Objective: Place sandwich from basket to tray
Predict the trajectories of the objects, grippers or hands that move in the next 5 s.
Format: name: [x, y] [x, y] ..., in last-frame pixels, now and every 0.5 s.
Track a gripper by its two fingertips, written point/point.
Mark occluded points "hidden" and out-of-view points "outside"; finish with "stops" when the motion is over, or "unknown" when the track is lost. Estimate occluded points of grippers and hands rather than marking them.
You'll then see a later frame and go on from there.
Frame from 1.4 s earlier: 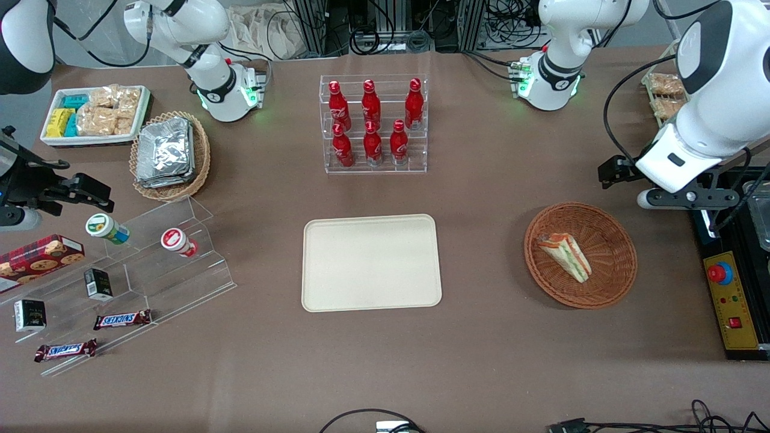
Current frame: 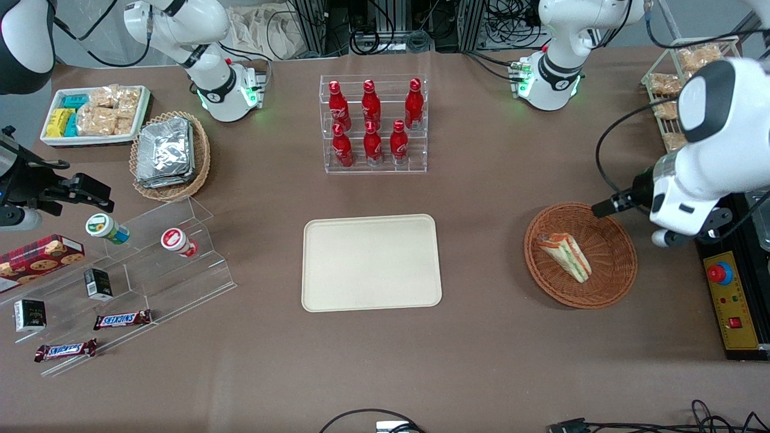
wrapped triangular sandwich: [567, 256] [567, 256] [567, 256] [567, 256] [566, 255] [567, 250] hidden hidden hidden hidden [421, 269]
gripper: [596, 211]/[630, 196] [573, 250]/[597, 226] [558, 263]/[579, 238] [552, 262]/[569, 242] [556, 255]/[564, 247] [557, 243]/[565, 241] [499, 249]/[507, 250] [445, 256]/[453, 257] [423, 258]/[430, 259] [419, 259]/[429, 259] [420, 258]/[453, 259]

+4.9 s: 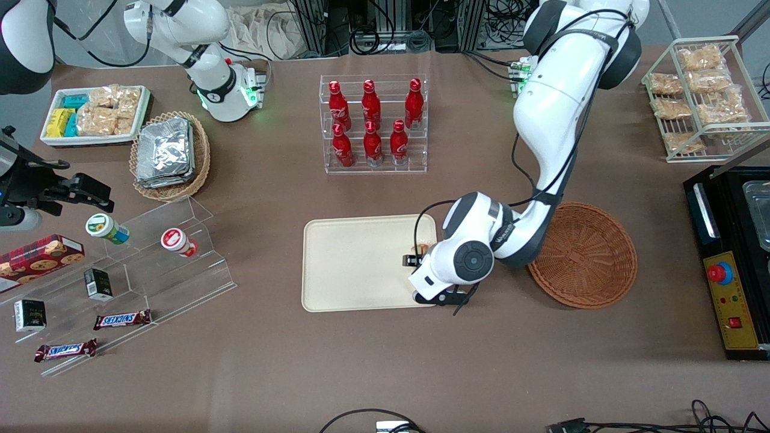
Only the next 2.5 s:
gripper: [413, 261]/[440, 262] [493, 238]/[532, 236] [607, 180]/[653, 180] [610, 177]/[656, 178] [604, 172]/[649, 172] [617, 177]/[664, 178]

